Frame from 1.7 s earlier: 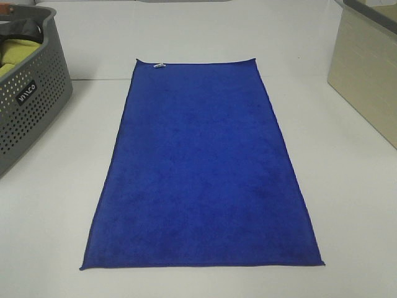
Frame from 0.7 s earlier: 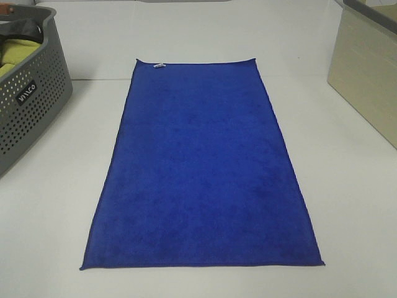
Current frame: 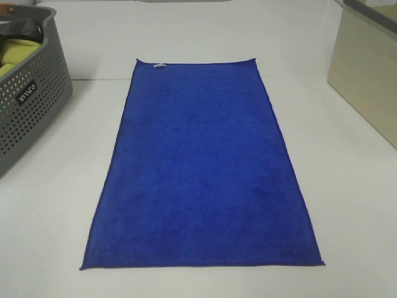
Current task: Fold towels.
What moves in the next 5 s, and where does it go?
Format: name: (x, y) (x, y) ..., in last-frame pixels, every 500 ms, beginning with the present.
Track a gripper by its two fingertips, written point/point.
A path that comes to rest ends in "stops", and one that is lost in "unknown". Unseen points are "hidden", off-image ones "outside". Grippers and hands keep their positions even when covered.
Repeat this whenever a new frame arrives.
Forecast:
left gripper: outside outside outside outside outside outside outside (73, 193)/(45, 209) (100, 219)/(76, 233) (119, 227)/(94, 242) (140, 222)/(115, 236)
right gripper: outside outside outside outside outside outside outside (332, 196)/(374, 210) (307, 211)/(349, 225) (299, 216)/(338, 232) (270, 222)/(305, 237)

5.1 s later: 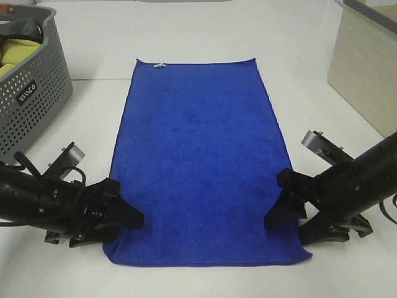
blue towel: (200, 174) (200, 174) (196, 184) (196, 189) (197, 162) (193, 136) (191, 117) stops
left gripper: (143, 221)/(118, 235) (128, 232)/(124, 235) (107, 261)/(104, 264) (105, 261)/(103, 264) (118, 184)/(116, 187) (129, 101)/(127, 104) (134, 66)/(131, 69) (136, 71)/(132, 74) (137, 89)/(121, 97) (138, 109)/(108, 121) (134, 123)/(106, 136)
right gripper: (265, 223)/(301, 237) (281, 235)/(288, 238) (299, 258)/(304, 259) (303, 250)/(307, 253) (292, 179)/(295, 181) (265, 109)/(268, 110) (250, 72)/(253, 74) (247, 78)/(250, 79) (247, 85)/(262, 91) (249, 95)/(276, 105) (258, 114)/(285, 123)

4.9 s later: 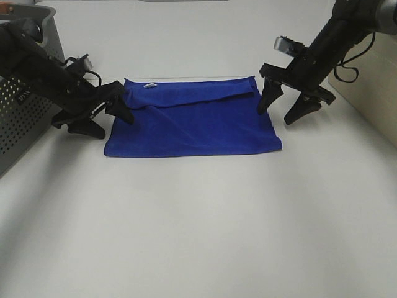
blue towel: (192, 120) (195, 120) (198, 133) (200, 153) (201, 149) (199, 131) (198, 129) (198, 132) (198, 132) (198, 132) (187, 132)
left gripper: (132, 122)/(104, 135) (149, 129)/(119, 139) (137, 150)/(123, 155) (125, 175)/(121, 176) (125, 155)/(122, 155) (134, 118)/(130, 119) (145, 111)/(127, 116) (144, 114)/(111, 122) (138, 118)/(104, 125) (146, 121)/(114, 130) (126, 120)/(113, 124)
right gripper: (259, 112)/(287, 122) (248, 126)/(276, 132) (267, 148)/(281, 151) (283, 176)/(287, 176) (282, 157)/(286, 157) (272, 120)/(276, 120) (259, 115)/(277, 122) (254, 111)/(288, 125) (257, 104)/(293, 118) stops

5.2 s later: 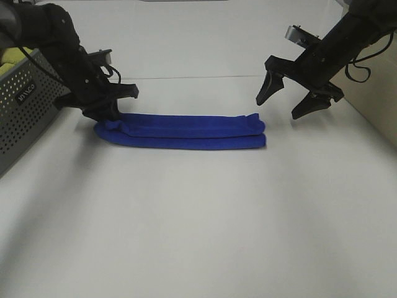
blue towel: (182, 132) (173, 121) (186, 126) (193, 127) (195, 127) stops
left gripper: (117, 120)/(112, 121) (142, 76)/(136, 78) (193, 99)/(187, 100) (226, 91)/(197, 104) (203, 61)/(170, 79) (167, 29)/(135, 48) outside outside outside outside outside
right gripper: (258, 103)/(293, 117) (257, 102)/(292, 116) (255, 101)/(289, 117) (251, 97)/(286, 115) (215, 93)/(245, 117) (171, 89)/(195, 120) (177, 79)/(201, 110) (196, 67)/(222, 98) (215, 55)/(243, 85) outside outside

